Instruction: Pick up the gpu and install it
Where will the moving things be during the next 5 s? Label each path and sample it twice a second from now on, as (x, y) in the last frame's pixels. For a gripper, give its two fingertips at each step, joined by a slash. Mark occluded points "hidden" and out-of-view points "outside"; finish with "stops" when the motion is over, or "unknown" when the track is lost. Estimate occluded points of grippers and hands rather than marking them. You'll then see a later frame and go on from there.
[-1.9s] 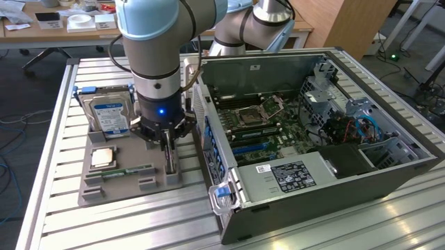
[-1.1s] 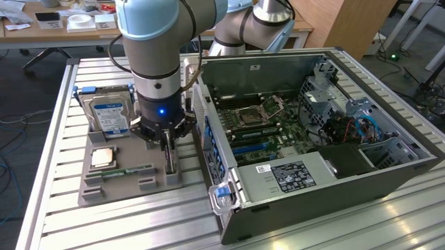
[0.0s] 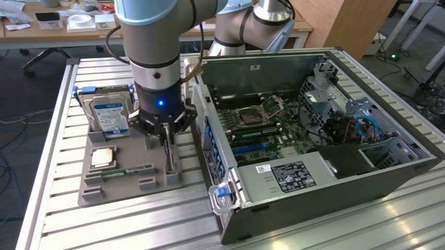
graphics card: (168, 142) (167, 137) (166, 131) (166, 126) (165, 121) (165, 115) (164, 110) (164, 104) (163, 99) (163, 93) (162, 87)
gripper: (171, 142)/(163, 143) (171, 138)/(163, 139) (170, 132)/(162, 133) (170, 127)/(161, 128) (169, 121)/(161, 122) (169, 115)/(160, 116) (169, 110)/(159, 111) (168, 104)/(159, 105) (168, 98)/(158, 99) (167, 93)/(157, 94) (167, 87)/(157, 88)

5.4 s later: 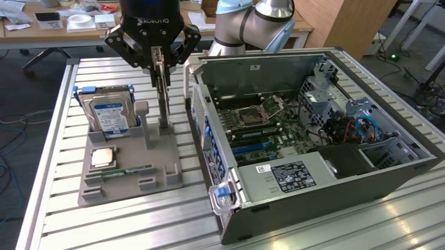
graphics card: (161, 83) (162, 83) (164, 83) (165, 83) (172, 82) (178, 82) (185, 81) (192, 81) (199, 80) (206, 79) (213, 78)
gripper: (166, 84)/(156, 85) (166, 84)/(156, 85) (166, 84)/(156, 84) (169, 83)/(159, 84) (175, 83)/(165, 84) (181, 82)/(171, 82) (188, 81)/(178, 82) (194, 80)/(185, 81) (201, 80)/(191, 80) (207, 79)/(198, 80) (214, 79)/(205, 79)

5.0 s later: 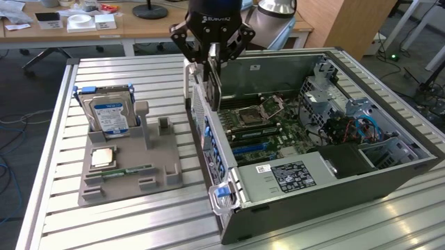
graphics card: (213, 78) (221, 78) (229, 77) (236, 76) (243, 76) (249, 75) (255, 74) (259, 74) (263, 73) (267, 72) (268, 72)
gripper: (214, 79)/(205, 79) (222, 78)/(213, 78) (229, 77)/(221, 78) (236, 76)/(228, 77) (243, 76)/(235, 76) (249, 75)/(241, 75) (255, 74)/(247, 75) (261, 74)/(253, 74) (267, 73)/(259, 74) (271, 73)/(263, 73) (271, 73)/(263, 73)

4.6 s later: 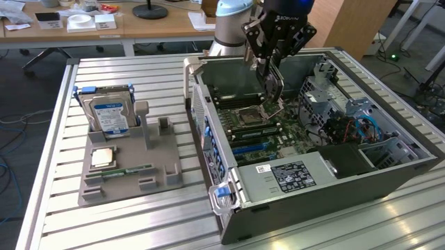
graphics card: (268, 72) (268, 72) (270, 72) (274, 72) (280, 72) (284, 71) (289, 71) (294, 70) (298, 70) (301, 69) (304, 69)
gripper: (271, 73)/(263, 73) (271, 73)/(263, 73) (273, 73)/(265, 73) (278, 72)/(270, 73) (283, 72)/(276, 72) (289, 71)/(281, 72) (294, 71)/(287, 71) (299, 70)/(292, 71) (304, 70)/(297, 70) (308, 69)/(301, 70) (312, 69)/(305, 69)

